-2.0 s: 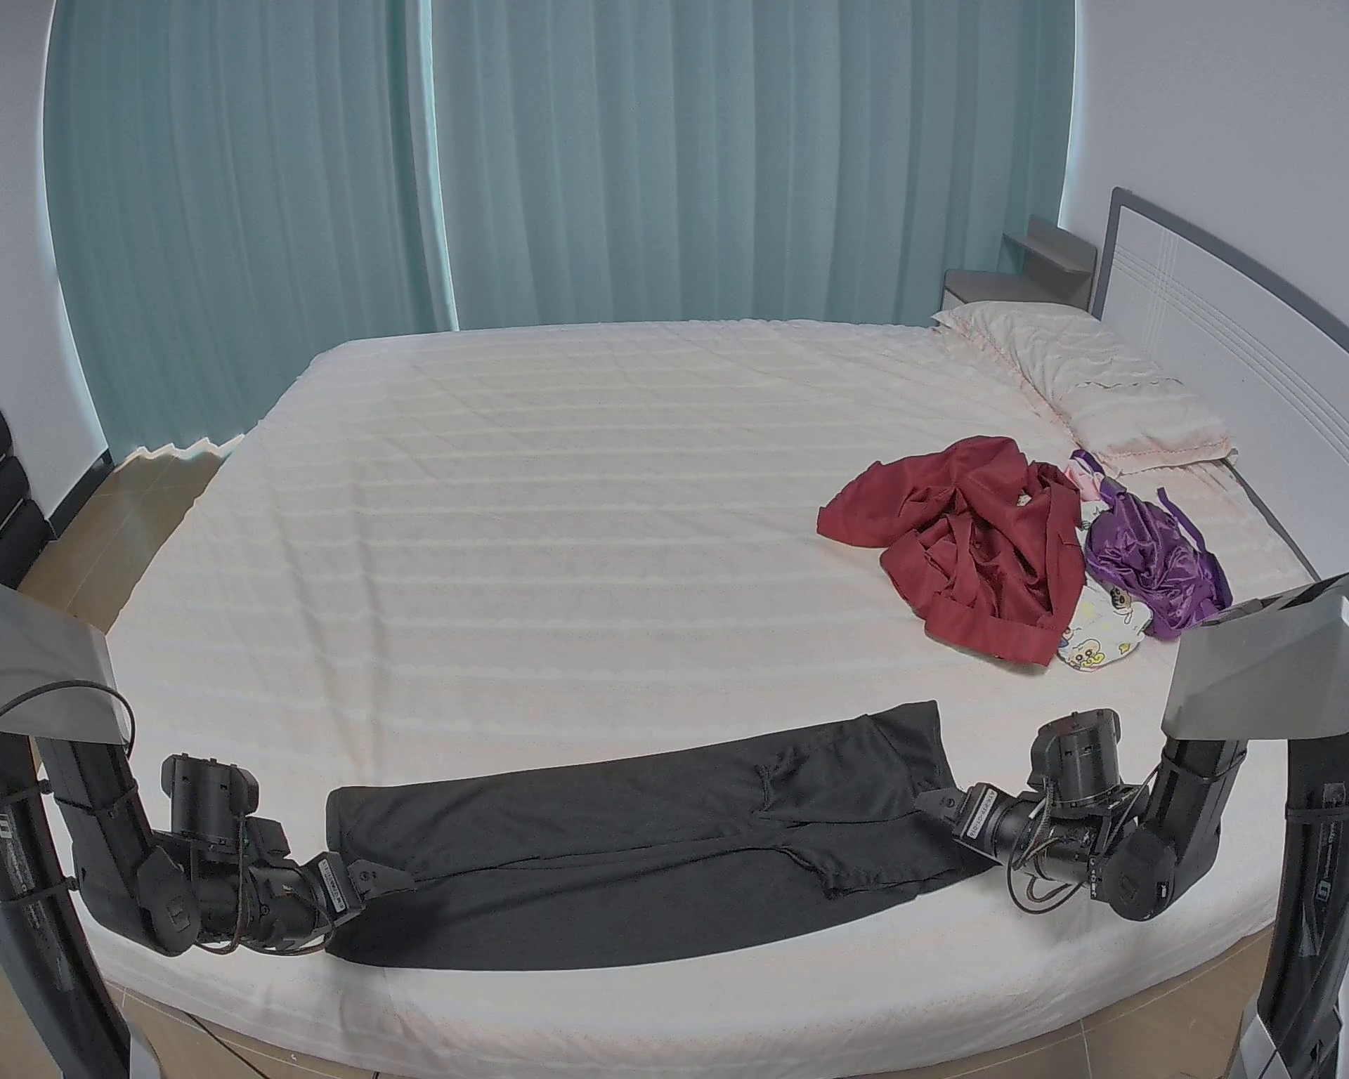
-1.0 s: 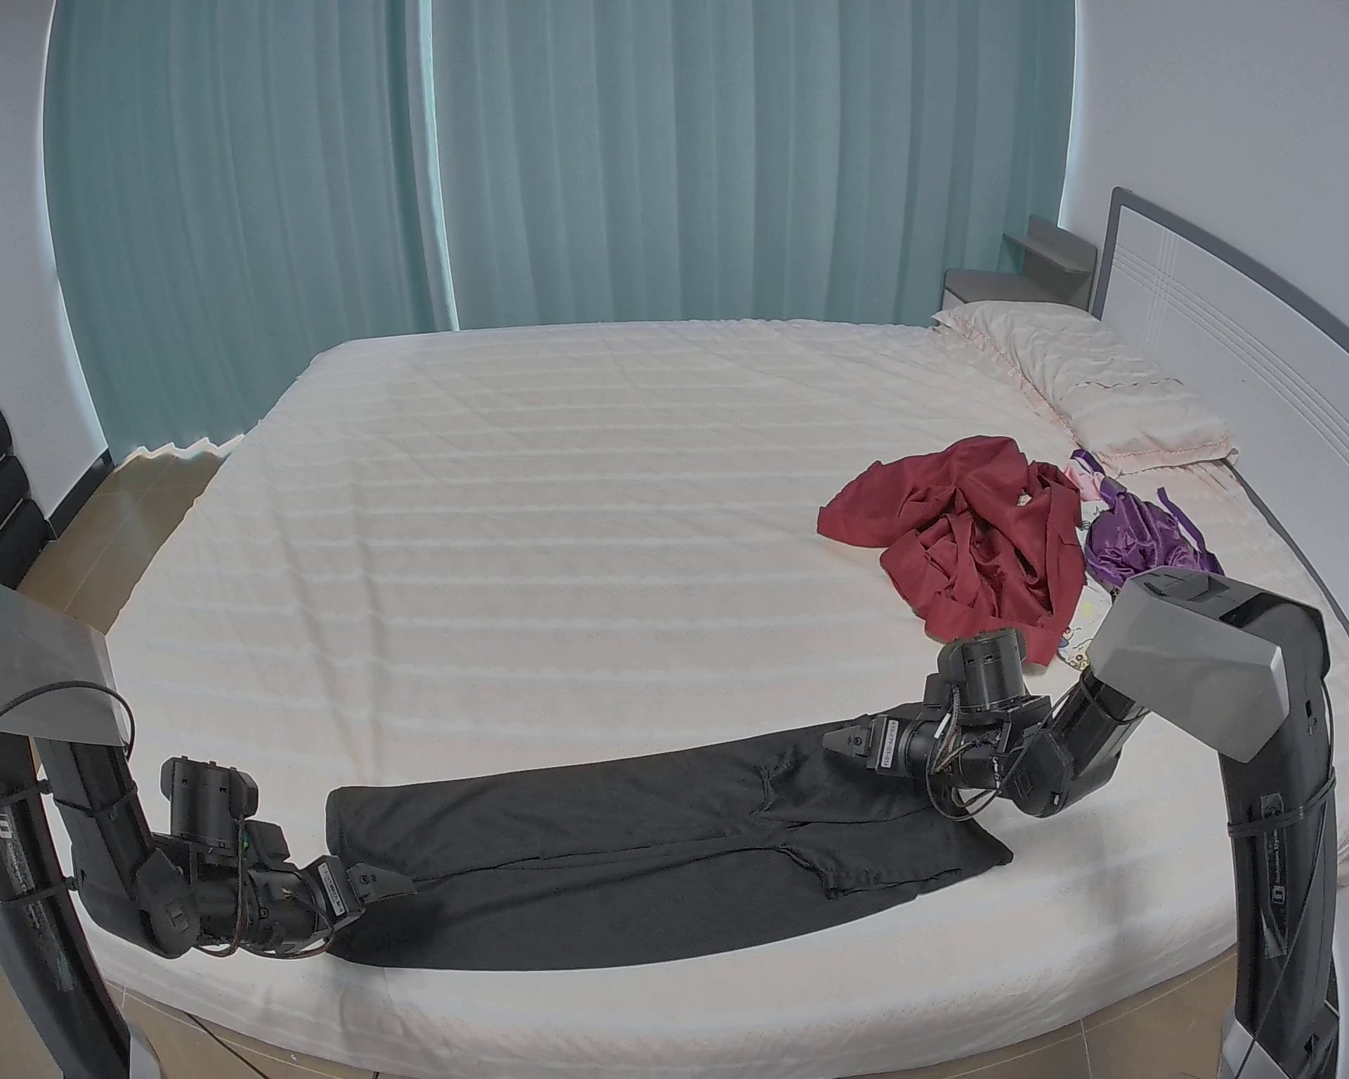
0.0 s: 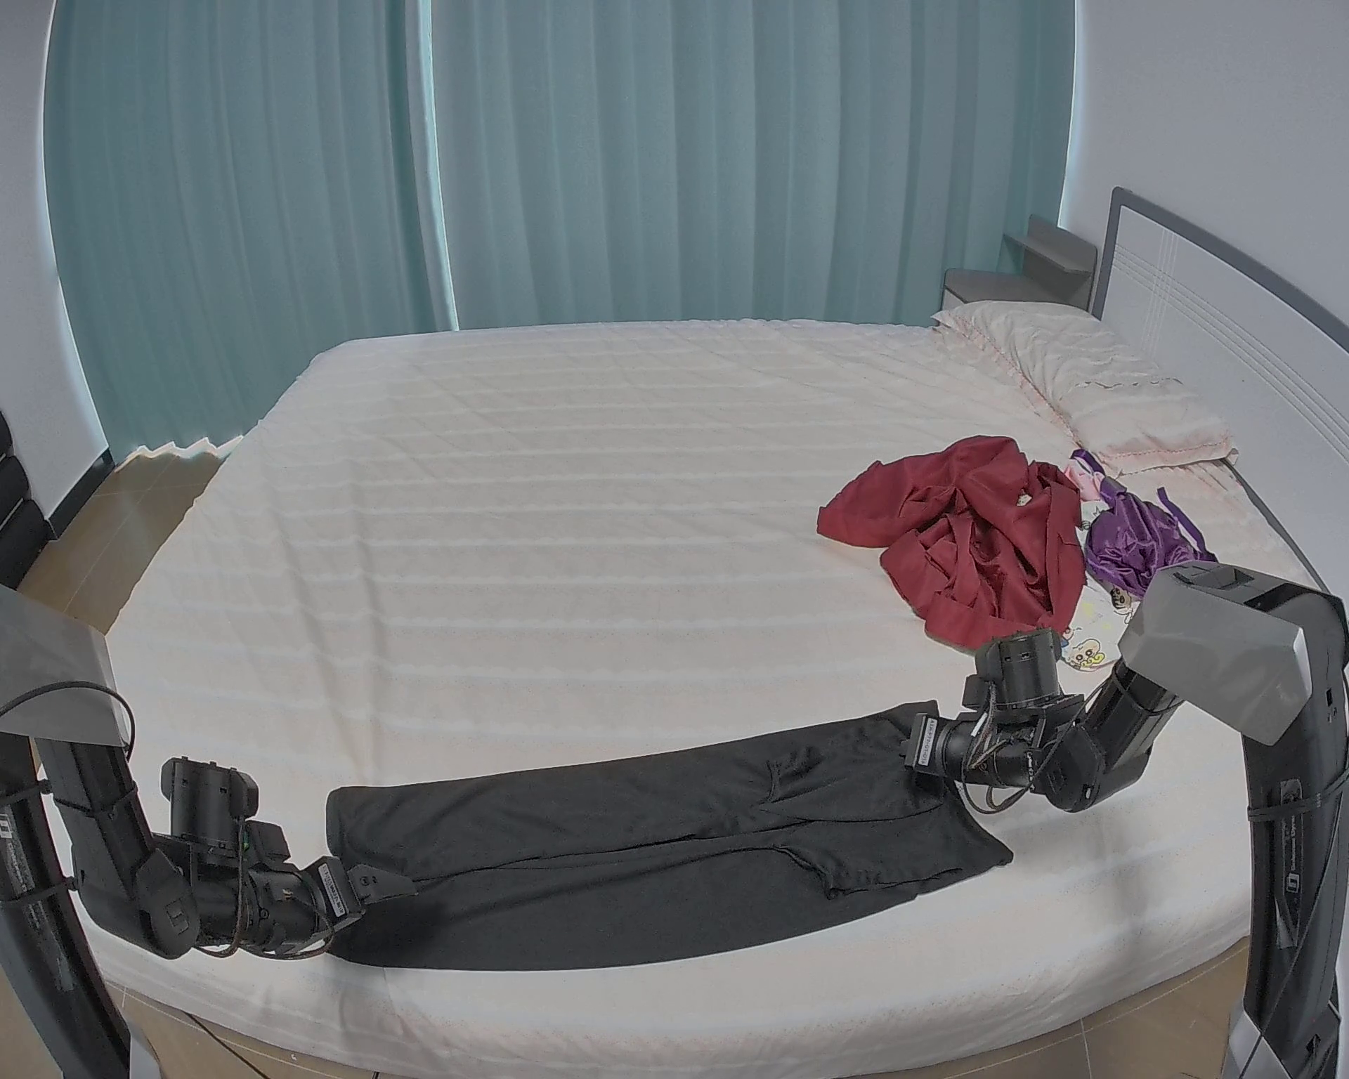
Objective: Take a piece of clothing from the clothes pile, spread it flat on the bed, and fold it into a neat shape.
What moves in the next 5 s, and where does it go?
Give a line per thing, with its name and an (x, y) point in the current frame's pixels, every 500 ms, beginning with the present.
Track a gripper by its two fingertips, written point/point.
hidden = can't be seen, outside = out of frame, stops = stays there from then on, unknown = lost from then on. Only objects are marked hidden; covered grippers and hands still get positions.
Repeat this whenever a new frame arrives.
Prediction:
robot's right gripper: (905, 746)/(909, 747) (832, 702)/(908, 716) (758, 751)/(841, 740) (786, 741)/(796, 740) (770, 719)/(774, 718) (733, 722)/(785, 712) (785, 711)/(869, 714) (826, 726)/(905, 737) (873, 739)/(878, 739) (879, 724)/(897, 728) (885, 702)/(961, 732)

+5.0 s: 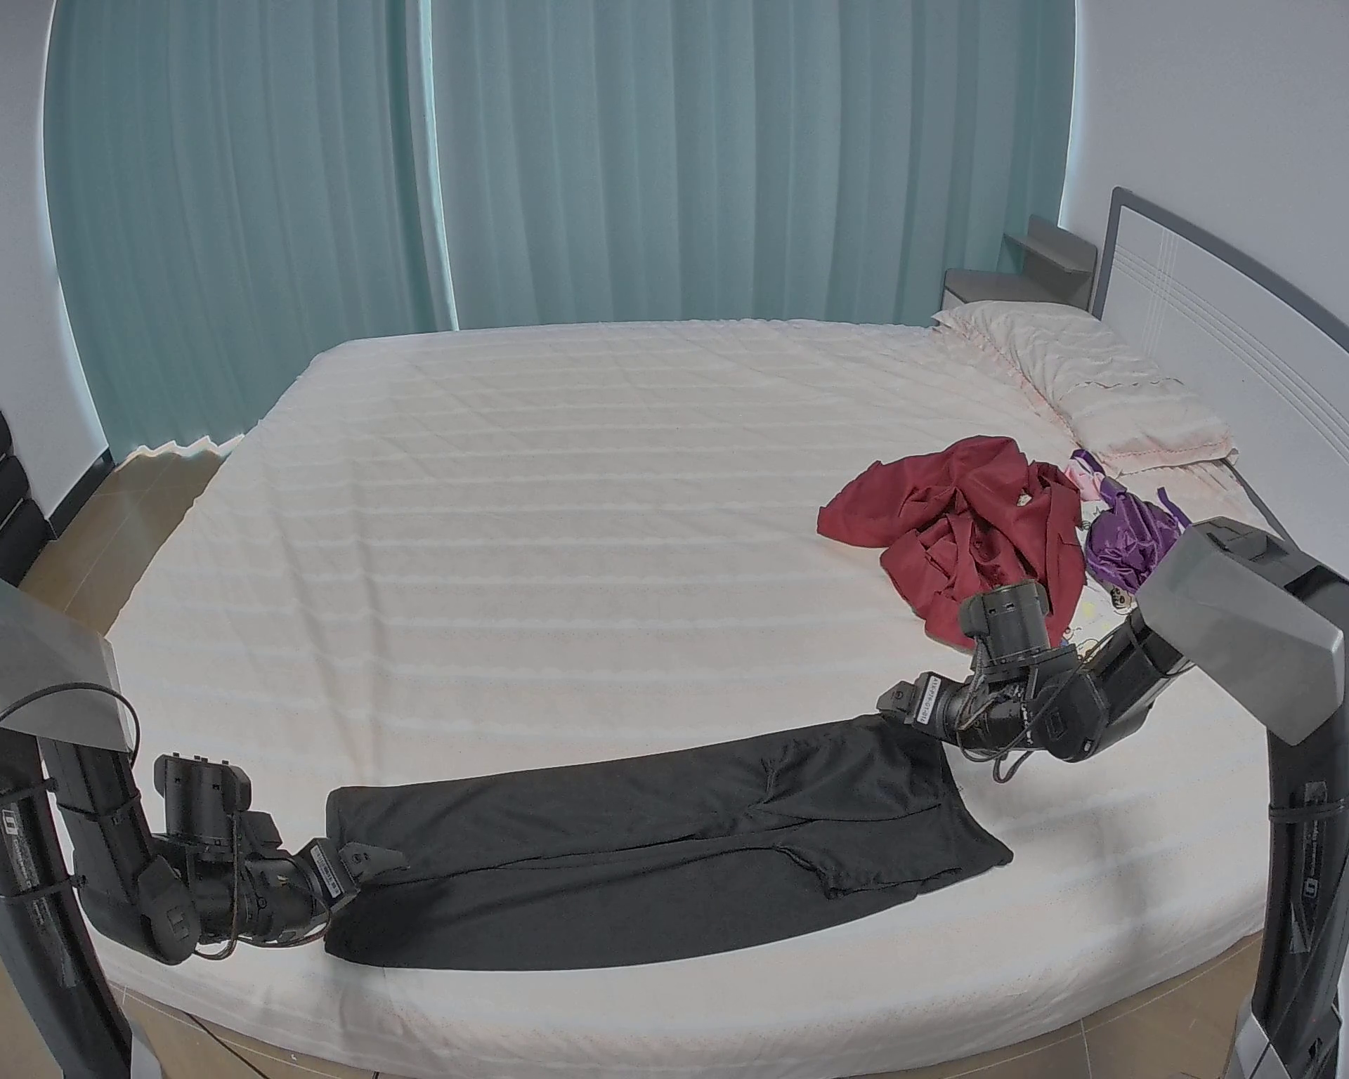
black pants: (679, 847) (679, 847) (679, 847) (679, 847) (665, 849) (652, 850) (639, 851) (569, 854) (518, 858) (540, 858) (600, 855)
robot's left gripper: (343, 908)/(403, 862) (301, 862)/(369, 824) (317, 859)/(390, 832) (331, 866)/(405, 846) (352, 864)/(413, 849) (374, 853)/(380, 851) (325, 838)/(331, 836) (255, 819)/(260, 816) (176, 784)/(180, 780) (297, 774)/(304, 770) (523, 772)/(533, 769)
robot's right gripper: (885, 702)/(961, 732) (925, 724)/(998, 760) (935, 755)/(1007, 789) stops

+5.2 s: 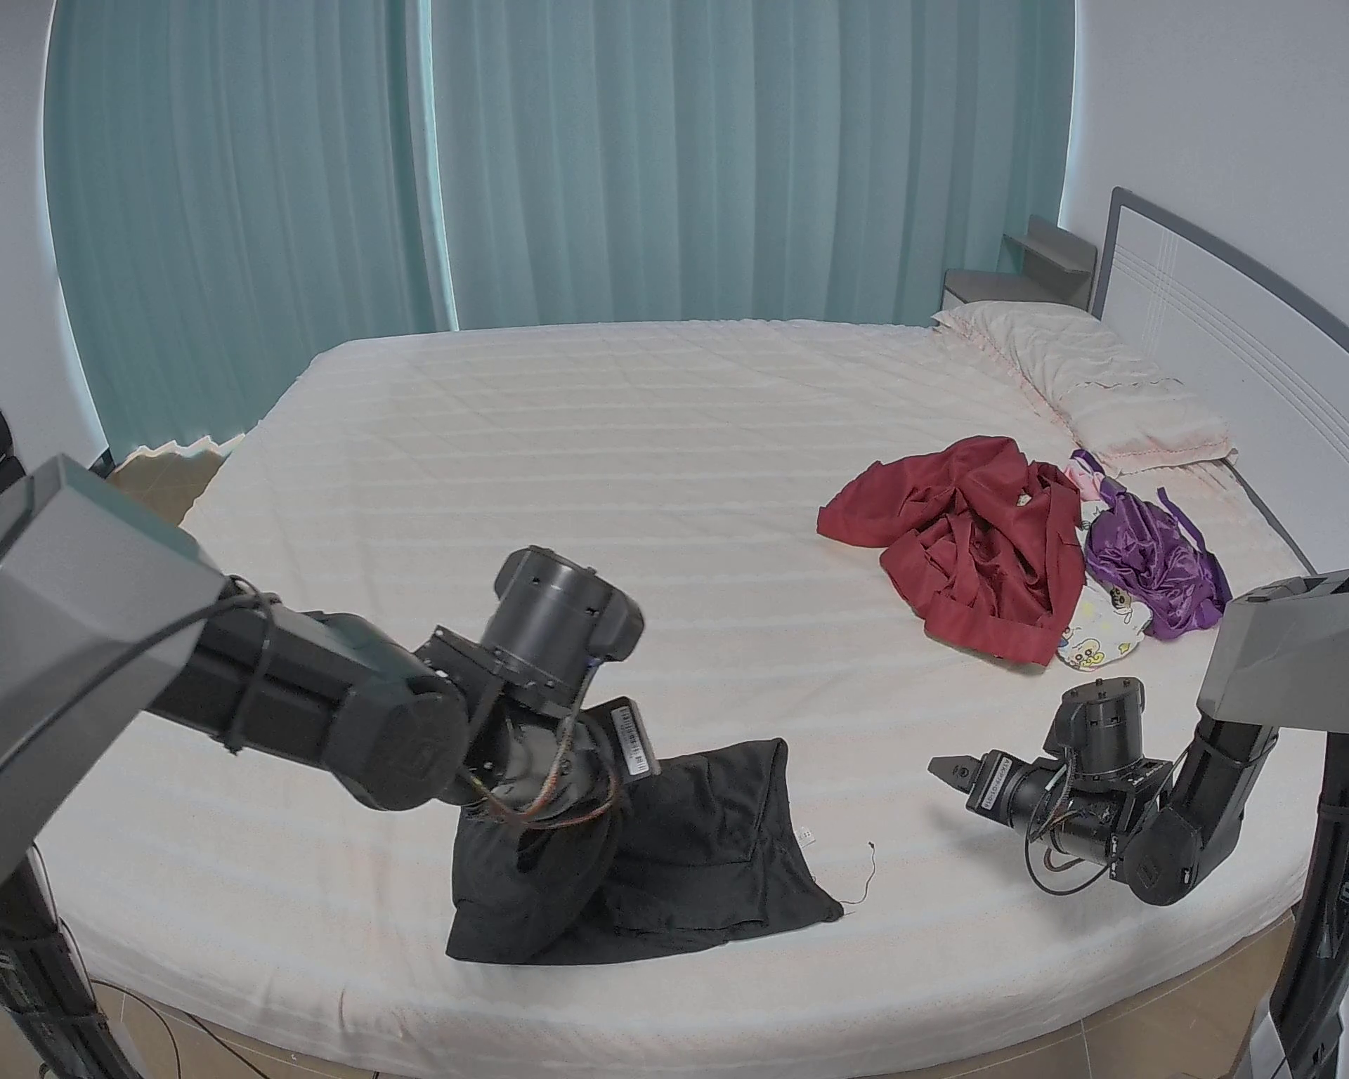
black pants: (624, 853) (643, 853) (647, 858) (649, 846) (649, 831) (669, 825) (716, 830) (735, 837) (728, 836) (721, 836) (714, 836)
robot's left gripper: (602, 770)/(613, 767) (707, 752)/(717, 748) (662, 785)/(776, 744) (594, 848)/(698, 794) (479, 885)/(552, 814) (449, 898)/(509, 822) (426, 882)/(480, 807) (424, 896)/(478, 824) stops
robot's right gripper: (936, 762)/(1007, 795) (931, 763)/(1003, 795) (929, 765)/(1001, 797) (927, 772)/(999, 803) (910, 776)/(985, 804) (850, 813)/(933, 829) (759, 859)/(861, 855) (773, 857)/(874, 844) (832, 839)/(929, 834) (863, 841)/(958, 838) (830, 820)/(919, 832)

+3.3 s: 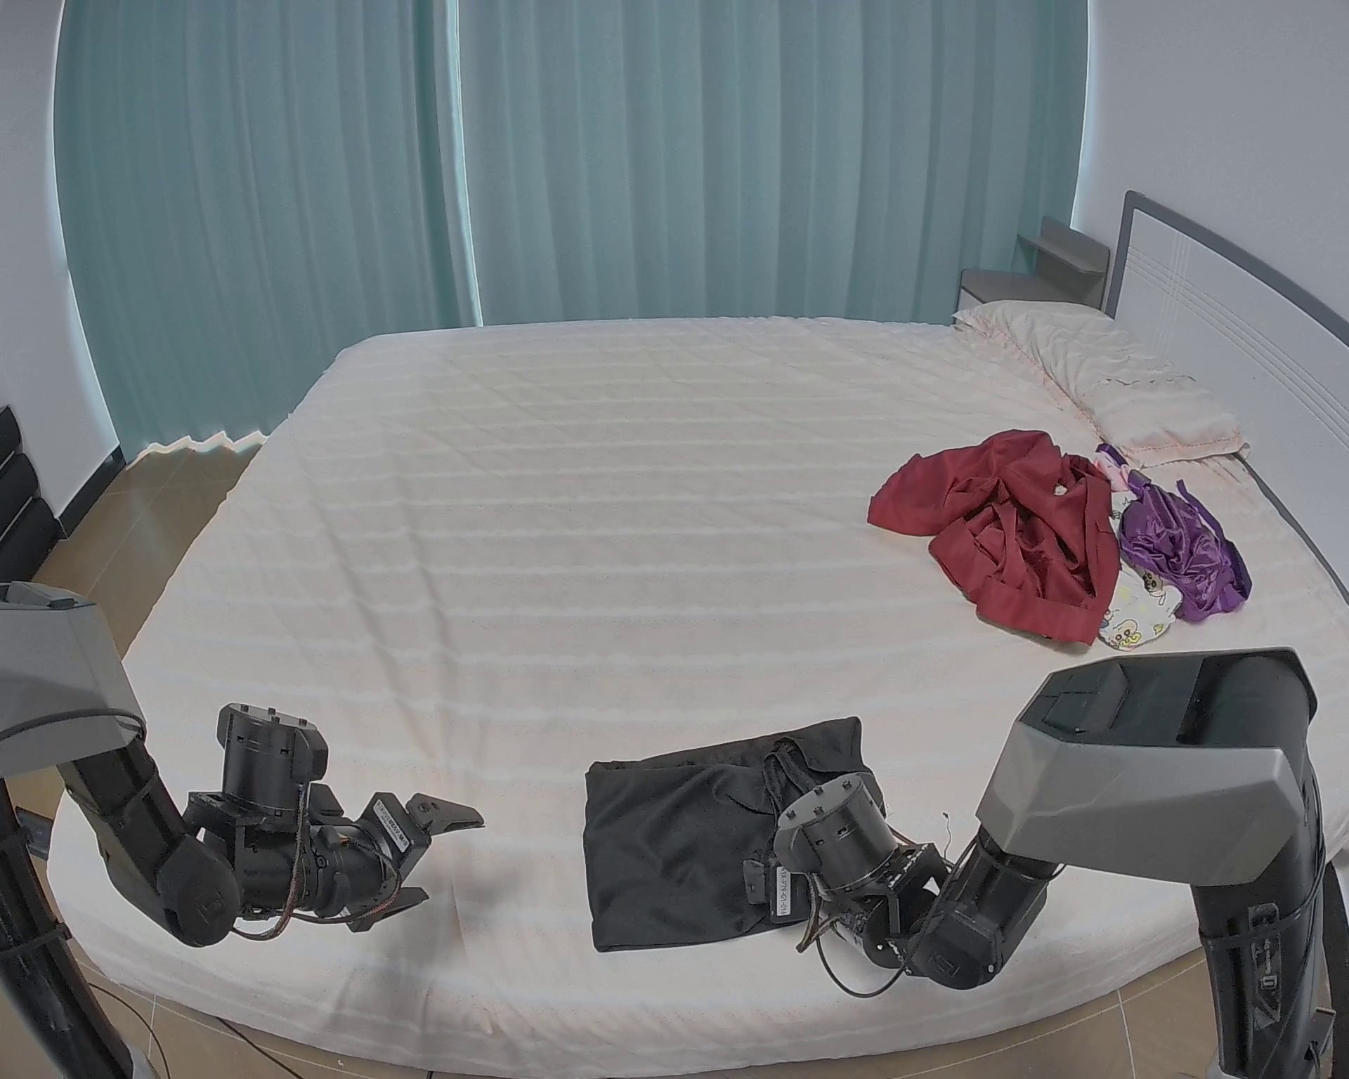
black pants: (738, 837) (731, 836) (724, 836) (716, 836) (709, 836) (702, 835) (695, 835) (688, 835) (681, 835) (674, 835) (696, 840)
robot's right gripper: (756, 859)/(858, 847) (808, 844)/(907, 836) (854, 844)/(950, 840) (848, 825)/(940, 832) (829, 846)/(919, 854) (827, 863)/(918, 866) (826, 855)/(916, 860) (828, 855)/(918, 859) (826, 840)/(917, 841) (809, 834)/(901, 829) (757, 848)/(853, 835)

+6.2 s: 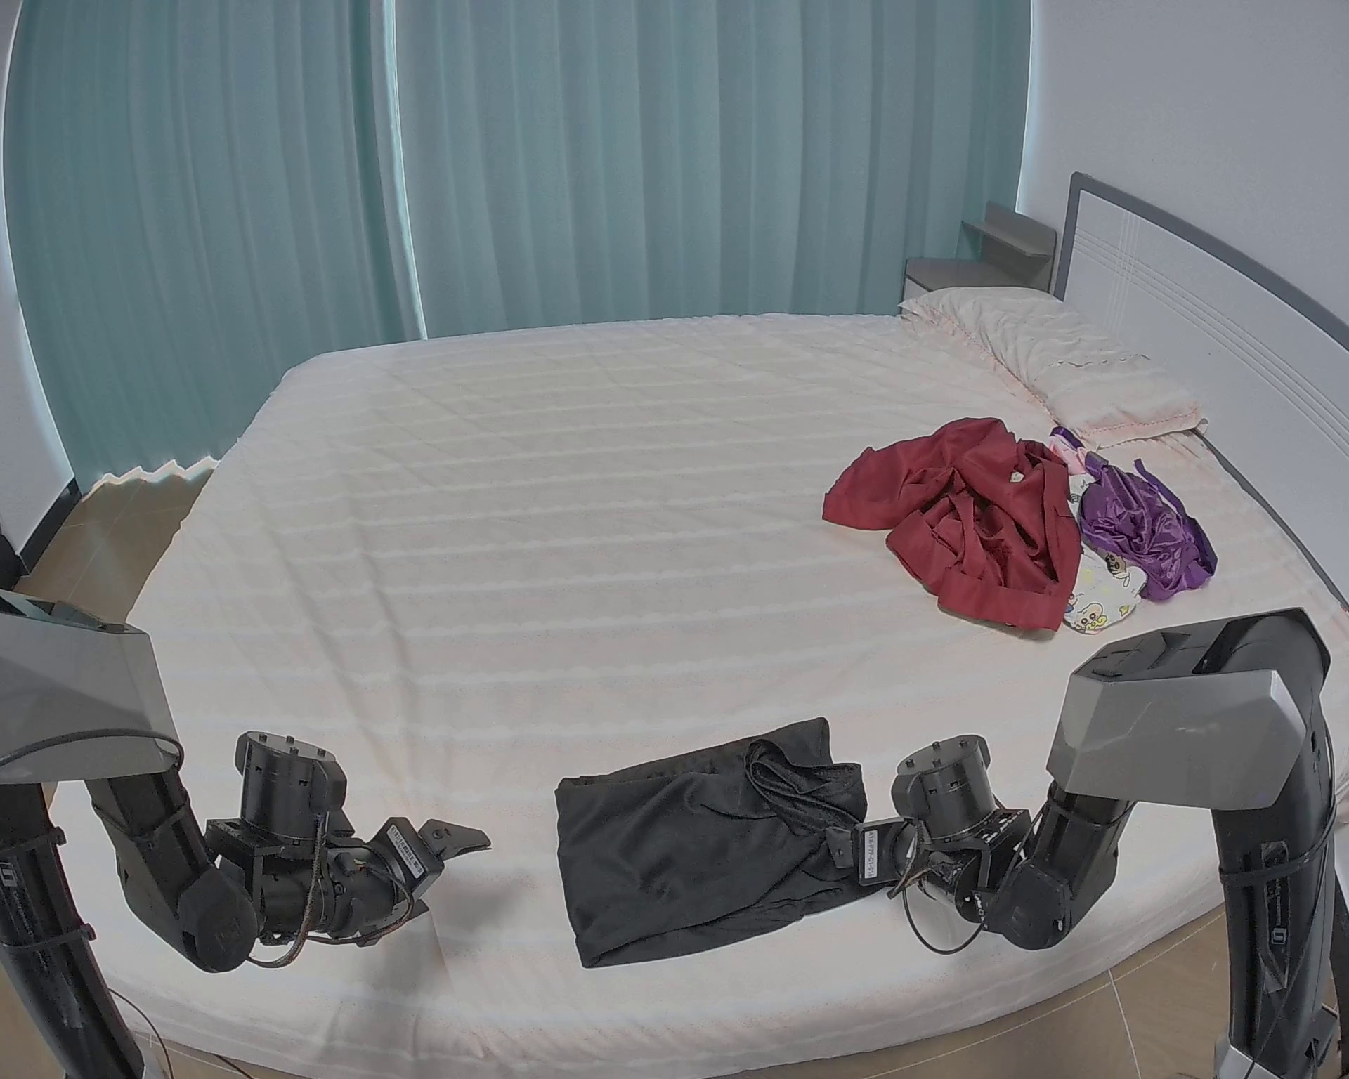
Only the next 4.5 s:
robot's left gripper: (425, 904)/(485, 841) (422, 885)/(475, 812) stops
robot's right gripper: (836, 827)/(929, 811) (873, 804)/(967, 798) (869, 752)/(965, 754) (778, 767)/(873, 758) (781, 774)/(870, 753) (853, 750)/(941, 745) (859, 733)/(942, 752) (836, 838)/(915, 828) (844, 850)/(899, 829) (905, 857)/(910, 855)

